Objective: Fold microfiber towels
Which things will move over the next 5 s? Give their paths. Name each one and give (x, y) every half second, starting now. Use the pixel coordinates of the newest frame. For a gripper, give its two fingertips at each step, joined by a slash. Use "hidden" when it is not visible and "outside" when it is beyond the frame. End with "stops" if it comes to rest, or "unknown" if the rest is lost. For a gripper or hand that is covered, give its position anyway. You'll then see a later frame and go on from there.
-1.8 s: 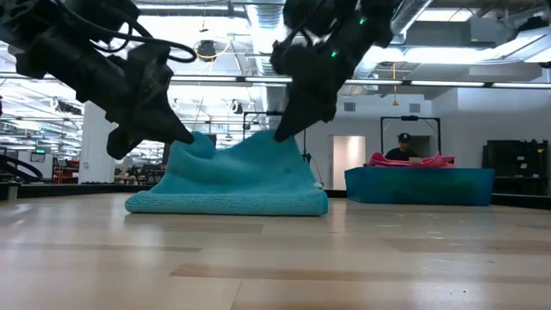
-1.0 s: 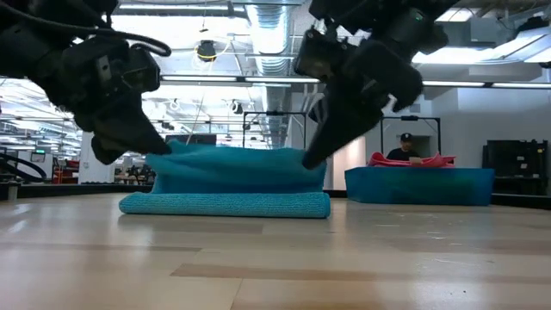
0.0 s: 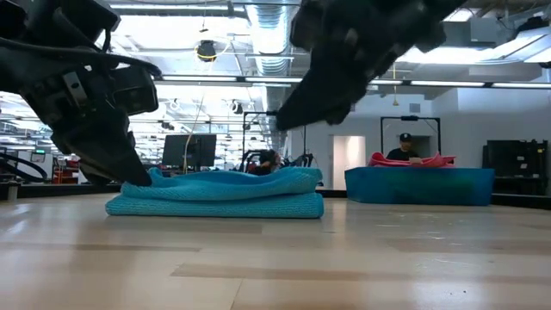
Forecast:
teal microfiber towel: (219, 195) (205, 189) (209, 195) (209, 197) (209, 198) (209, 198) (209, 198) (211, 199) (212, 199) (209, 193) (210, 195)
robot's left gripper: (149, 186)/(149, 186) (143, 157)/(142, 155) (136, 148)/(133, 121) (110, 135)/(94, 107) (126, 184)/(110, 183) (115, 180)/(95, 178) (133, 170)/(106, 177) (127, 192)/(92, 205) (126, 206)/(105, 215) (151, 162)/(150, 162) (156, 150)/(155, 151)
robot's right gripper: (285, 113)/(283, 122) (288, 194)/(286, 195) (288, 195)/(286, 196) (278, 164)/(277, 168) stops

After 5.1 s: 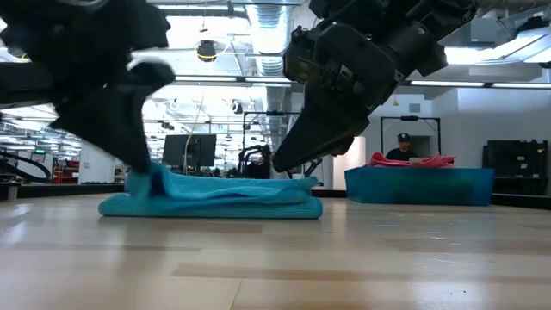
robot's left gripper: (154, 161)/(153, 161) (156, 176)/(156, 177) (147, 162)/(138, 167) (144, 122)/(123, 130) (165, 154)/(165, 153) (123, 189)/(123, 189) (180, 116)/(180, 116) (155, 197)/(155, 197) (153, 209)/(153, 209) (154, 161)/(154, 161) (162, 158)/(162, 158)
robot's right gripper: (277, 166)/(278, 171) (278, 169)/(278, 173) (286, 190)/(286, 192) (283, 188)/(284, 190) (282, 186)/(282, 188) (282, 186)/(282, 188) (281, 186)/(282, 188) (282, 187)/(283, 189) (268, 144)/(269, 150) (288, 225)/(289, 226) (281, 221)/(283, 222)

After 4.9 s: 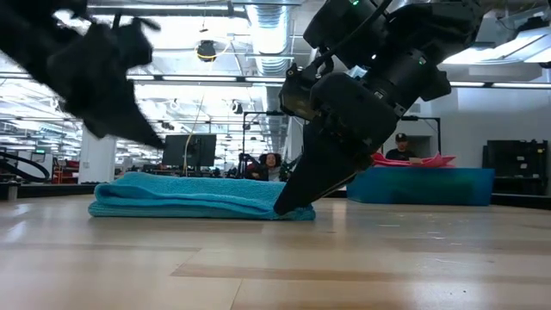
teal microfiber towel: (201, 197) (204, 197) (198, 198) (200, 200) (206, 201) (208, 201) (208, 201) (210, 200) (243, 187) (321, 158) (379, 152)
robot's left gripper: (170, 138)/(170, 138) (158, 201)/(158, 201) (156, 194)/(156, 194) (177, 118)/(177, 118) (155, 215)/(155, 215) (163, 210)/(163, 210) (163, 210)/(163, 210) (164, 209)/(164, 209) (176, 160)/(176, 160) (173, 109)/(173, 109) (170, 113)/(170, 113)
robot's right gripper: (282, 222)/(283, 223) (277, 190)/(279, 194) (261, 193)/(266, 193) (256, 212)/(261, 211) (269, 203)/(274, 204) (309, 153)/(328, 168) (285, 189)/(321, 212) (274, 219)/(298, 235) (293, 200)/(295, 201) (332, 134)/(333, 135) (410, 130)/(411, 130)

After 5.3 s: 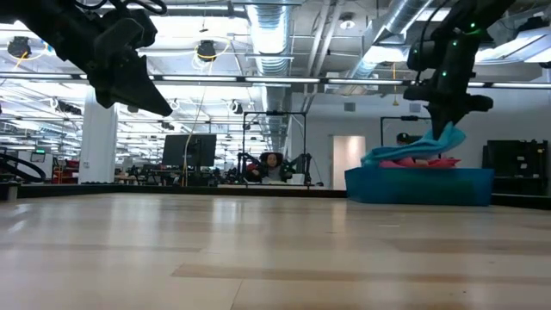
teal microfiber towel: (413, 148) (410, 155) (405, 159) stops
robot's left gripper: (170, 113)/(170, 113) (171, 111)/(171, 111) (174, 78)/(174, 78) (172, 4)/(172, 4) outside outside (120, 37)/(120, 37) (118, 51)/(118, 51) (112, 50)/(112, 50) stops
robot's right gripper: (435, 137)/(437, 137) (431, 148)/(441, 148) (420, 126)/(436, 126) (380, 57)/(390, 62) (369, 25)/(372, 40) (385, 34)/(386, 51) (401, 55)/(401, 72) (410, 83)/(409, 97) stops

